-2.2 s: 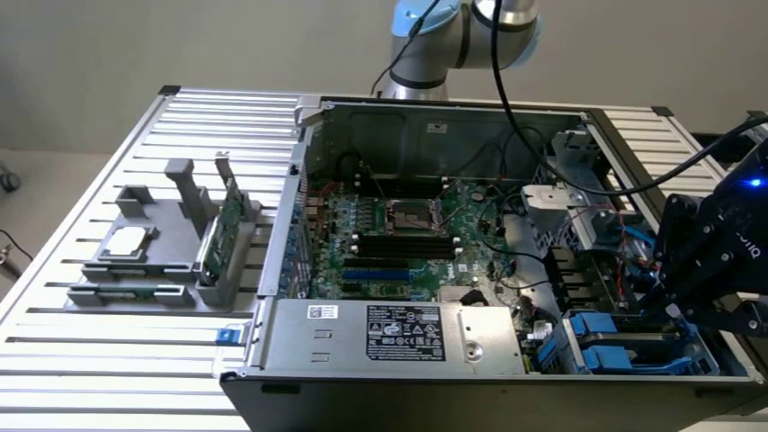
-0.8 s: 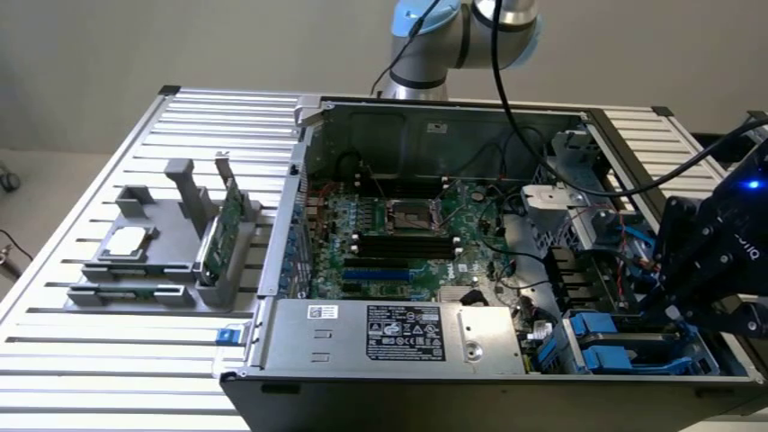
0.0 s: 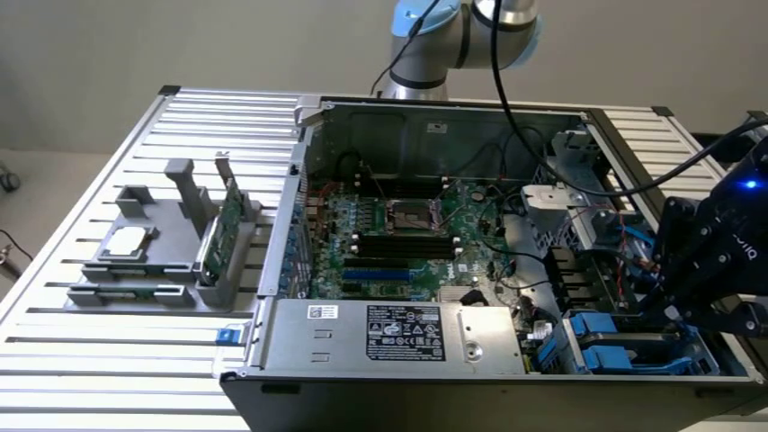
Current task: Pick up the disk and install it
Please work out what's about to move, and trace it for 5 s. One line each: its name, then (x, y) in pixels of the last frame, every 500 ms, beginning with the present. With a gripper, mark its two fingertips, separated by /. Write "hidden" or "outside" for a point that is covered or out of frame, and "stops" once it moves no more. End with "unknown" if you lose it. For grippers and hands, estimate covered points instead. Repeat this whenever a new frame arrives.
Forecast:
black disk drive: (654, 310) (653, 308) (653, 307) (653, 308) (652, 309) (652, 310) (659, 304) (667, 299) (673, 292) (667, 289) (650, 287)
gripper: (648, 326)/(646, 319) (647, 324)/(644, 317) (649, 323)/(646, 317) (649, 324)/(646, 318) (648, 325)/(645, 319) (647, 325)/(645, 319) (652, 326)/(646, 312) (659, 320)/(653, 305) (669, 312)/(662, 297) (663, 310)/(656, 295) (638, 310)/(632, 295)

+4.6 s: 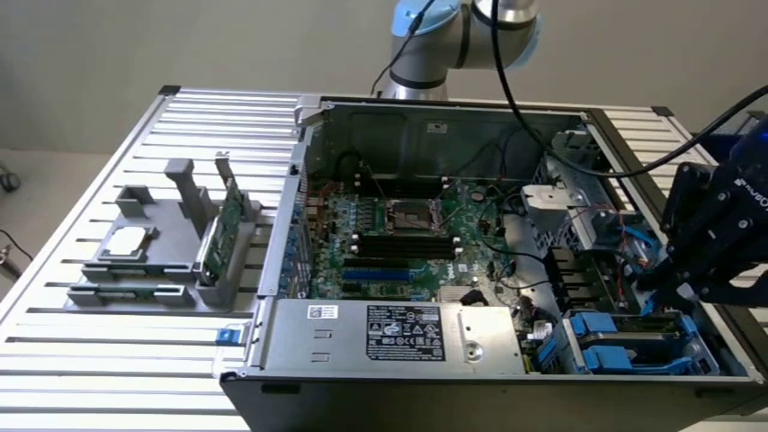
black disk drive: (666, 288) (647, 287) (634, 284) (632, 281) (631, 278) (629, 275) (630, 273) (631, 271) (633, 269) stops
gripper: (659, 310)/(652, 295) (633, 309)/(627, 294) (629, 309)/(622, 294) (629, 309)/(622, 294) (629, 309)/(622, 294) (625, 301)/(619, 287) (621, 291)/(615, 277) (623, 289)/(617, 275) (625, 290)/(619, 276) (630, 291)/(624, 277) (635, 291)/(628, 277)

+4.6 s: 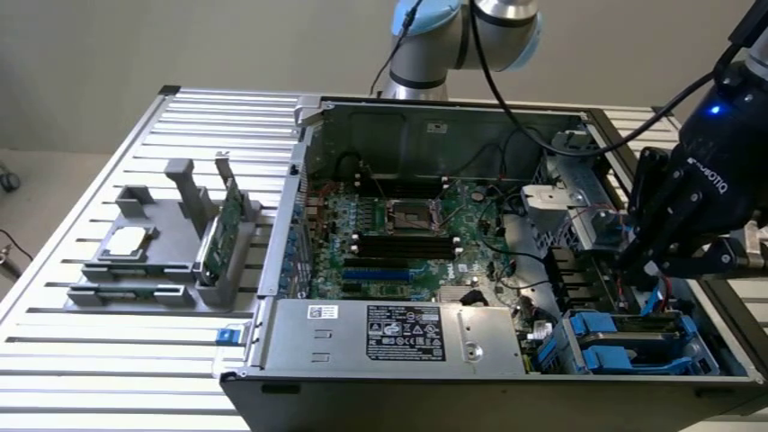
gripper: (631, 291)/(625, 277) (635, 291)/(629, 278) (638, 291)/(631, 278) (639, 291)/(632, 278) (640, 293)/(633, 280) (639, 294)/(633, 283) (638, 293)/(635, 288) (639, 294)/(636, 288) (640, 297)/(636, 291) (637, 298)/(634, 292) (633, 300)/(630, 294)

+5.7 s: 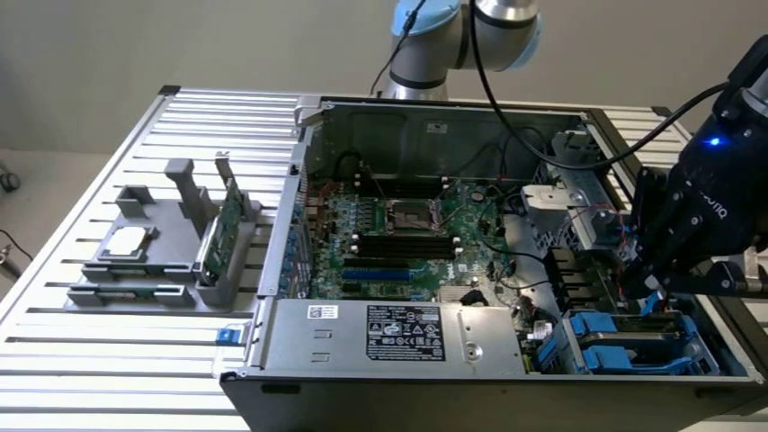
black disk drive: (635, 281) (637, 285) (637, 289) (637, 292) (637, 296) (637, 299) stops
gripper: (631, 299)/(627, 293) (633, 304)/(630, 297) (634, 306)/(631, 300) (634, 310)/(631, 303) (634, 314)/(631, 308) stops

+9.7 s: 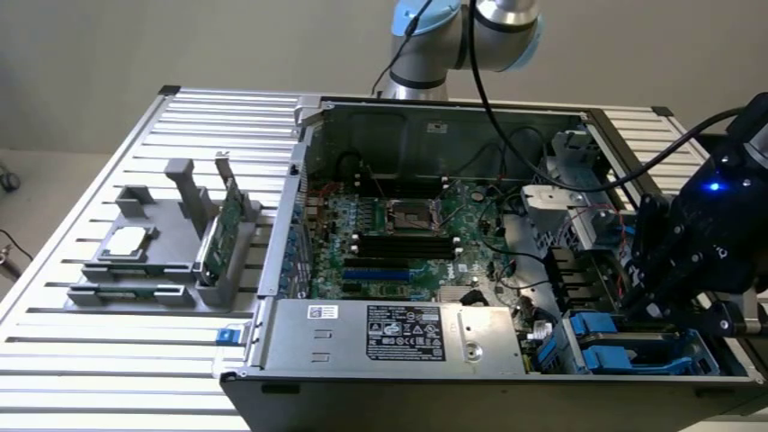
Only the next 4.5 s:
gripper: (633, 322)/(630, 315) (633, 322)/(630, 316) (632, 323)/(629, 317) (631, 324)/(628, 318) (630, 325)/(627, 318) (630, 325)/(627, 319) (630, 326)/(627, 318) (642, 321)/(635, 306) (646, 316)/(639, 301) (637, 314)/(629, 299)

